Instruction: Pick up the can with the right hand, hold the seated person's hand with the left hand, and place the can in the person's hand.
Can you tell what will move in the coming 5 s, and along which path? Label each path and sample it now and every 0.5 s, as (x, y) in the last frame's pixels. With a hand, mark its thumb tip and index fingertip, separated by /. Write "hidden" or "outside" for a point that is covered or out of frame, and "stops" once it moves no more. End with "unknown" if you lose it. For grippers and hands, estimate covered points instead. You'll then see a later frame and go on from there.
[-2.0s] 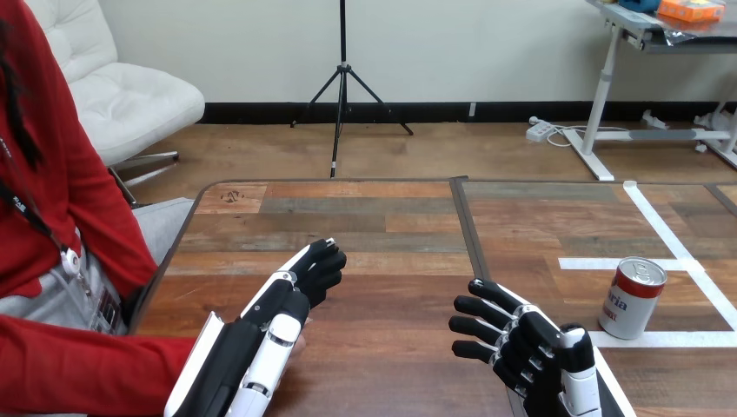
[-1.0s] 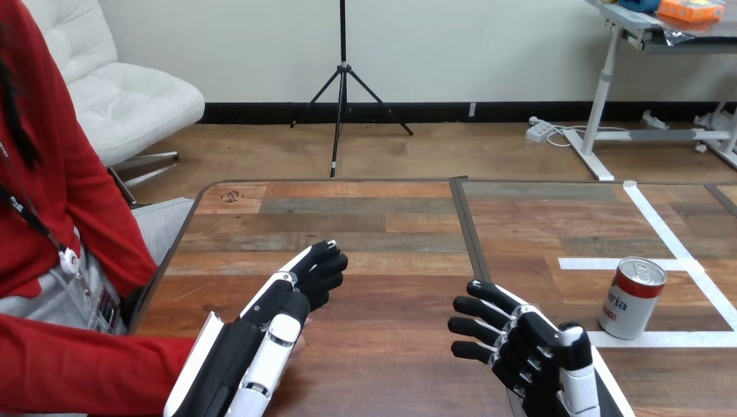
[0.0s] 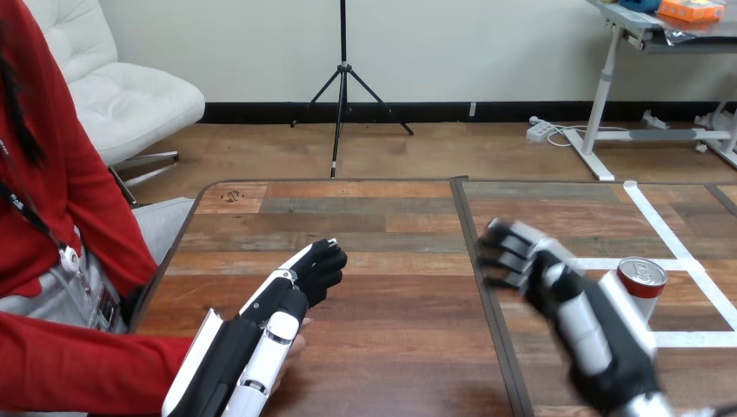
right robot hand: (553, 272)/(488, 227) (590, 215)/(545, 172) (634, 165)/(599, 126) (648, 136)/(636, 103) (653, 132)/(666, 95) (632, 170)/(675, 127) (615, 217)/(675, 167) (605, 255)/(671, 200) (600, 270)/(669, 217) (593, 278)/(658, 223) (591, 282)/(651, 231)

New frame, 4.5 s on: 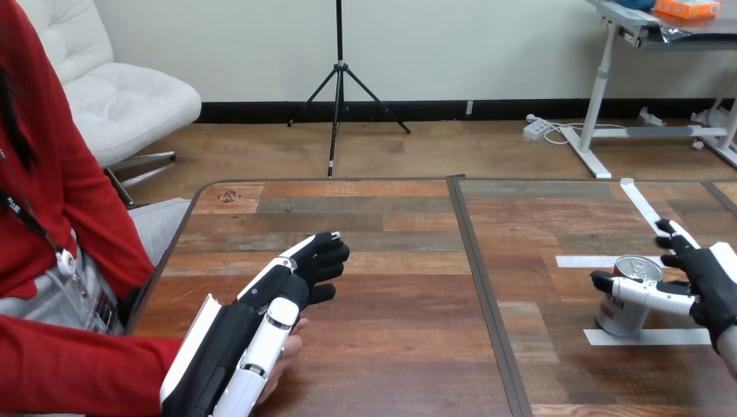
left robot hand: (298, 280)/(340, 237) (298, 280)/(341, 239) (297, 280)/(342, 241) (297, 279)/(345, 242) (296, 277)/(348, 244) (294, 275)/(348, 244) (289, 274)/(344, 243) (286, 272)/(340, 241) (282, 270)/(334, 237) (278, 268)/(329, 234) (274, 266)/(323, 232)
right robot hand: (593, 278)/(658, 223) (591, 282)/(651, 231) (589, 286)/(644, 239) (585, 288)/(636, 242) (580, 285)/(624, 241) (580, 291)/(613, 247) (580, 298)/(608, 257) (580, 307)/(605, 269) stops

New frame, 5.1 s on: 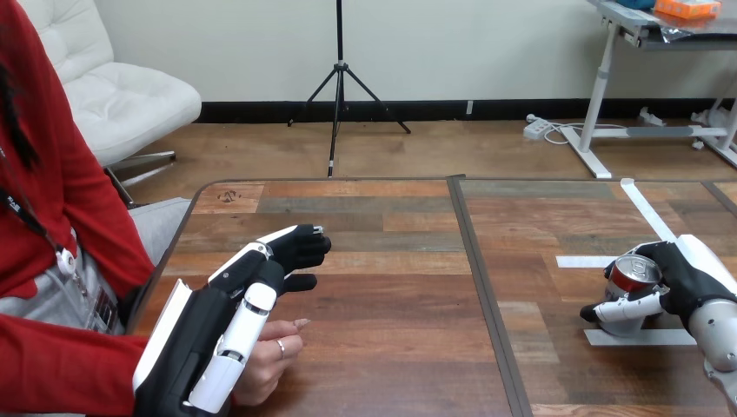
red and silver can: (629, 296) (627, 295) (625, 295) (622, 294) (618, 291) (610, 293) (605, 319) (605, 329) (605, 336) (605, 341) (605, 343)
left robot hand: (273, 266)/(322, 232) (274, 267)/(322, 232) (275, 267)/(322, 232) (275, 267)/(322, 232) (275, 267)/(322, 232) (279, 266)/(326, 234) (282, 259)/(318, 227) (276, 252)/(294, 211) (267, 248)/(273, 201) (260, 247)/(260, 199) (257, 244)/(258, 197)
right robot hand: (582, 312)/(606, 274) (580, 309)/(604, 275) (578, 305)/(602, 275) (575, 302)/(599, 273) (570, 298)/(593, 270) (564, 287)/(585, 255) (557, 251)/(576, 216) (551, 225)/(569, 187) (547, 224)/(563, 186) (546, 236)/(561, 198) (537, 258)/(547, 207)

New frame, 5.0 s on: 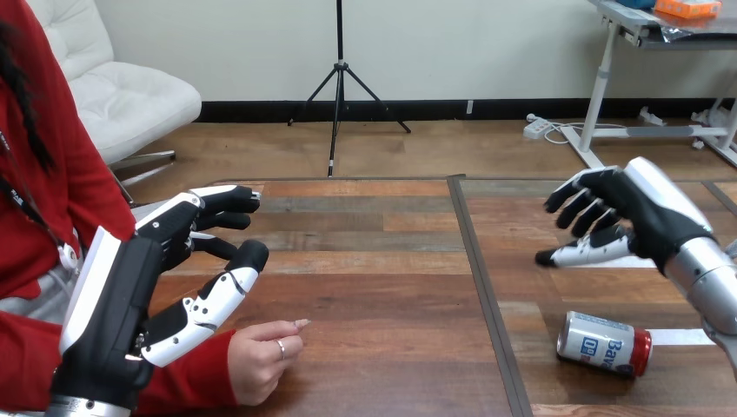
red and silver can: (605, 343) (605, 342) (605, 342) (605, 340) (605, 337) (604, 331) (604, 324) (603, 316) (602, 310) (602, 304) (601, 297)
right robot hand: (537, 258)/(547, 207) (535, 269)/(546, 218) (534, 279)/(545, 228) (538, 288)/(548, 236) (552, 297)/(559, 243) (568, 308)/(573, 251) (583, 322)/(588, 259) (598, 335)/(602, 267) (605, 362)/(614, 288) (592, 344)/(609, 276) (585, 339)/(607, 273)

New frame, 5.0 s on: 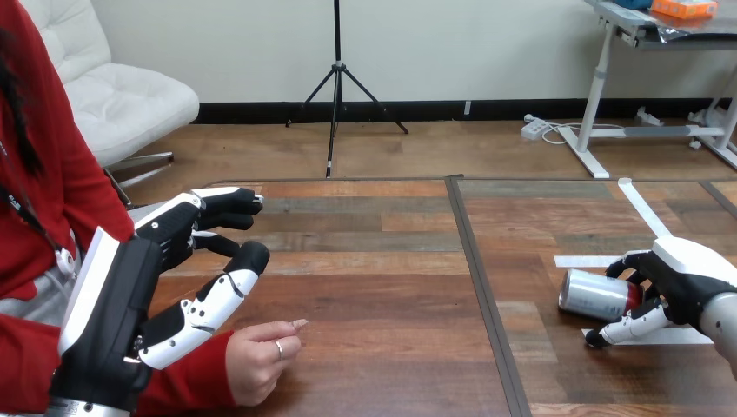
red and silver can: (601, 297) (601, 294) (600, 290) (598, 294) (580, 299) (557, 301) (557, 301) (557, 301) (558, 302) (563, 304) (571, 282)
right robot hand: (585, 339)/(607, 273) (584, 337)/(606, 272) (583, 336)/(606, 270) (583, 333)/(603, 273) (565, 326)/(575, 274) (544, 328)/(552, 275) (544, 328)/(551, 275) (544, 329)/(550, 276) (545, 331)/(549, 277) (549, 335)/(552, 279) (562, 314)/(555, 258)

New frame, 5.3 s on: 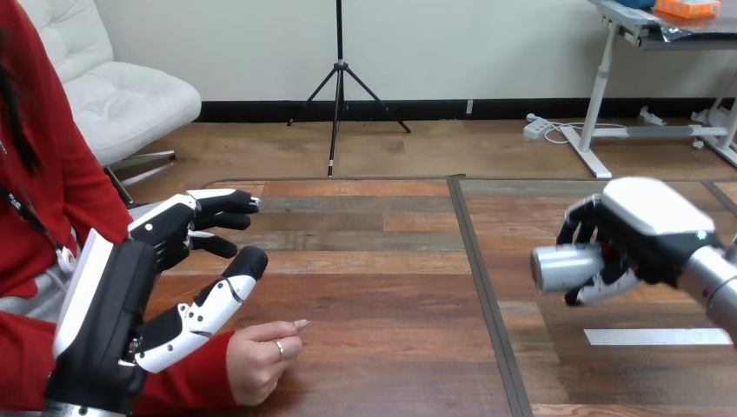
red and silver can: (576, 266) (577, 248) (580, 242) (578, 242) (576, 242) (575, 243) (575, 245) (574, 243) (573, 238) stops
left robot hand: (257, 251)/(258, 203) (263, 253)/(263, 205) (269, 259)/(269, 208) (283, 276)/(278, 219) (296, 291)/(286, 228) (306, 301)/(296, 233) (317, 311)/(306, 238) (328, 328)/(314, 241) (326, 355)/(311, 246) (304, 373)/(295, 256) (277, 378)/(274, 261)
right robot hand: (568, 298)/(558, 242) (570, 281)/(558, 223) (579, 275)/(563, 219) (582, 273)/(561, 219) (584, 271)/(558, 219) (587, 270)/(556, 221) (589, 270)/(553, 222) (591, 267)/(552, 221) (591, 261)/(552, 216) stops

